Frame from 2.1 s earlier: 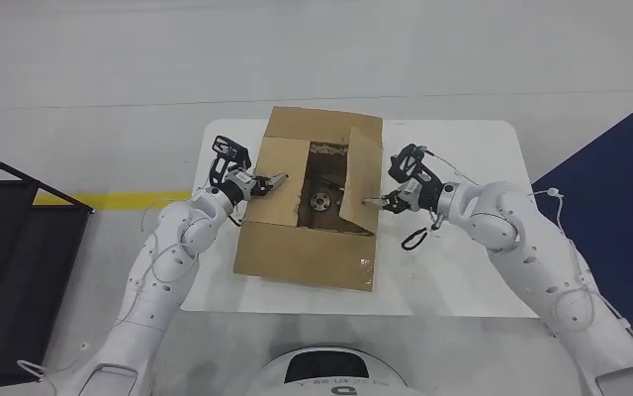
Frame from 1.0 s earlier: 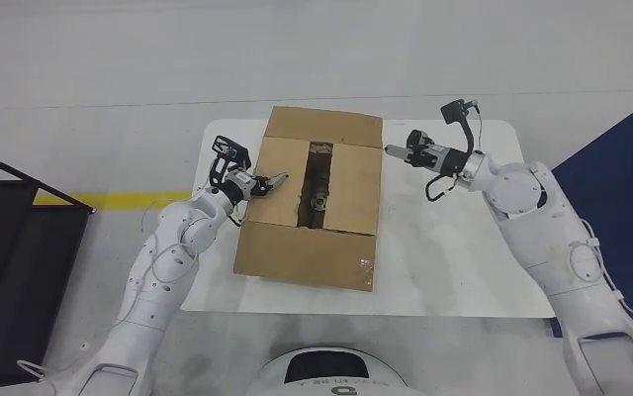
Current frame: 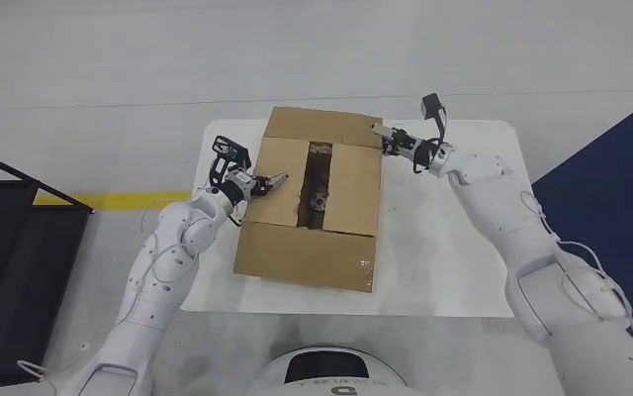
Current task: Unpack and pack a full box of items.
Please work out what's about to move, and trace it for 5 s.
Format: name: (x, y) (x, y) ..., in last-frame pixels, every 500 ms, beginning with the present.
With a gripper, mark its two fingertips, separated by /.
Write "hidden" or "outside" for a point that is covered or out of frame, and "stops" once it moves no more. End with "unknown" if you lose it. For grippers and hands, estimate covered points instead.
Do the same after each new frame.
robot's left gripper: (246, 154)/(287, 178) (246, 154)/(287, 178) (215, 158)/(256, 174) (195, 190)/(225, 220) (213, 211)/(240, 250) (185, 202)/(215, 238) (227, 200)/(251, 243) (213, 178)/(245, 209) (229, 179)/(264, 206) (241, 173)/(277, 201) (268, 168)/(303, 200)
robot's right gripper: (373, 127)/(378, 142) (383, 109)/(370, 119) (365, 130)/(359, 134) (349, 147)/(353, 149) (345, 147)/(350, 148) (346, 147)/(351, 149) (350, 145)/(354, 147) (411, 110)/(394, 110) (376, 194)/(364, 172) (377, 172)/(373, 178) (378, 172)/(373, 178)

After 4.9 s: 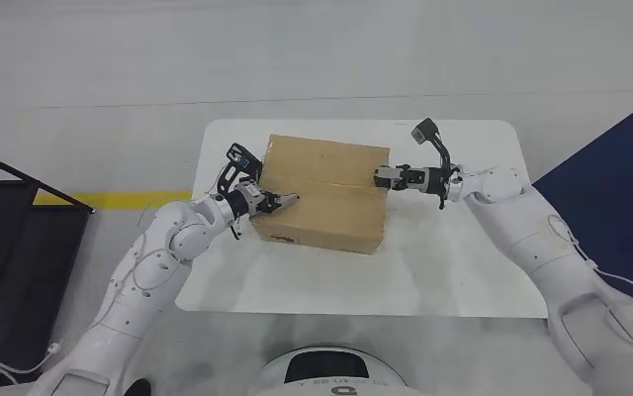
brown cardboard box: (321, 194) (328, 193) (347, 194) (360, 195) (365, 196) stops
strip of clear packing tape: hidden hidden hidden (288, 172) (288, 172) (288, 172) (290, 172) (300, 152) (318, 158) (323, 163) (336, 167)
robot's left gripper: (263, 168)/(299, 200) (267, 165)/(302, 196) (286, 171)/(320, 205) (281, 155)/(317, 185) (249, 163)/(287, 197) (269, 159)/(306, 198) (261, 142)/(303, 179) (257, 131)/(304, 169) (269, 129)/(316, 171) (280, 130)/(324, 174) (332, 123)/(369, 178)
robot's right gripper: (378, 172)/(373, 178) (394, 164)/(385, 167) (435, 178)/(419, 174) (430, 173)/(413, 174) (410, 156)/(397, 177) (413, 155)/(399, 176) (413, 155)/(399, 176) (413, 155)/(399, 176) (411, 166)/(394, 181) (425, 171)/(411, 193) (450, 167)/(421, 184)

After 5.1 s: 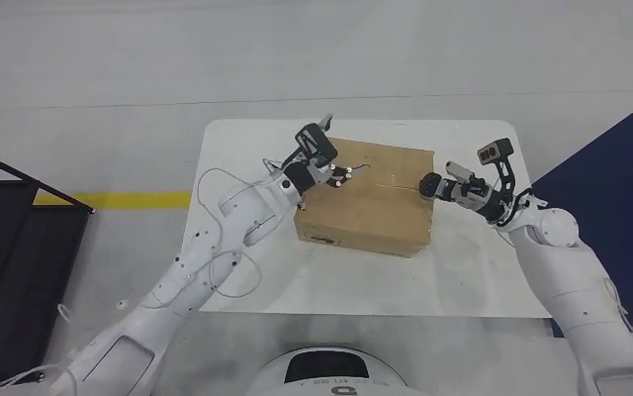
strip of clear packing tape: (339, 167) (280, 170) (280, 176) (282, 173) (287, 159) (322, 159) (360, 163) (369, 181) (367, 191) stops
robot's left gripper: (327, 115)/(368, 170) (240, 129)/(290, 165) (234, 149)/(279, 185) (262, 159)/(300, 196) (251, 133)/(301, 163) (289, 113)/(338, 156) (341, 108)/(395, 155) (354, 113)/(402, 144) (246, 99)/(307, 133) (226, 116)/(281, 149) (244, 129)/(292, 163)
robot's right gripper: (450, 166)/(420, 183) (428, 160)/(409, 185) (430, 158)/(411, 183) (430, 158)/(411, 183) (430, 158)/(411, 183) (430, 158)/(411, 183) (430, 158)/(411, 183) (430, 158)/(411, 183) (430, 158)/(411, 183) (426, 162)/(410, 187) (422, 164)/(408, 188)

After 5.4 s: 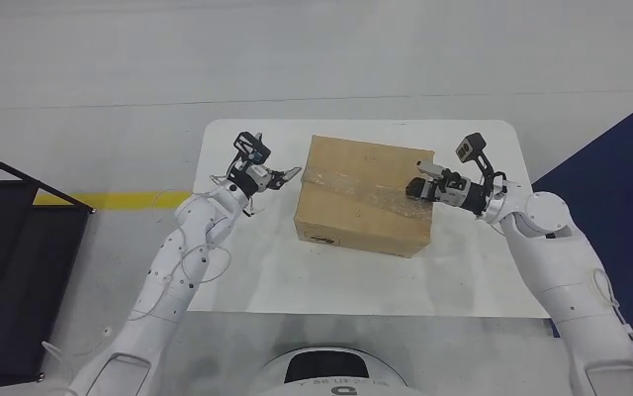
robot's left gripper: (259, 136)/(301, 171) (273, 135)/(312, 175) (281, 139)/(318, 180) (288, 143)/(323, 184) stops
robot's right gripper: (420, 164)/(407, 189) (417, 165)/(405, 192) (472, 163)/(433, 172) (473, 164)/(439, 180) (475, 166)/(439, 180) (484, 190)/(459, 210) (455, 189)/(443, 203) (448, 198)/(448, 198) (448, 196)/(448, 196) (470, 182)/(458, 197) (515, 162)/(472, 187)

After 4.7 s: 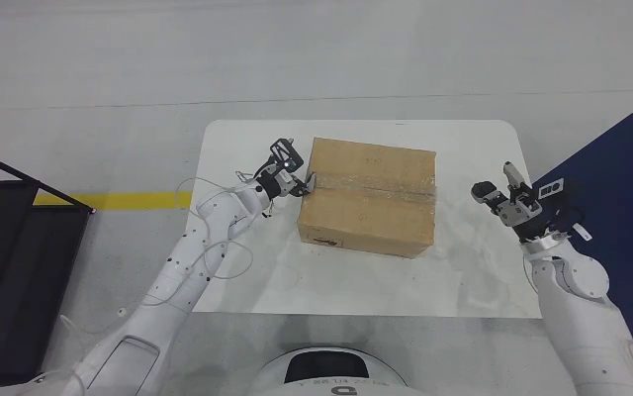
robot's left gripper: (289, 143)/(323, 186) (289, 143)/(323, 186) (289, 143)/(323, 186) (289, 143)/(323, 186) (289, 143)/(323, 186) (289, 143)/(323, 186) (289, 143)/(323, 186) (289, 143)/(323, 186) (289, 143)/(323, 186) (237, 125)/(284, 156) (226, 127)/(274, 154)
robot's right gripper: (510, 163)/(475, 184) (514, 158)/(469, 183) (348, 180)/(370, 193) (329, 177)/(330, 177) (332, 176)/(332, 176) (360, 178)/(360, 178) (385, 181)/(385, 181) (418, 183)/(419, 184) (448, 183)/(448, 184) (465, 151)/(464, 152) (471, 131)/(461, 159)

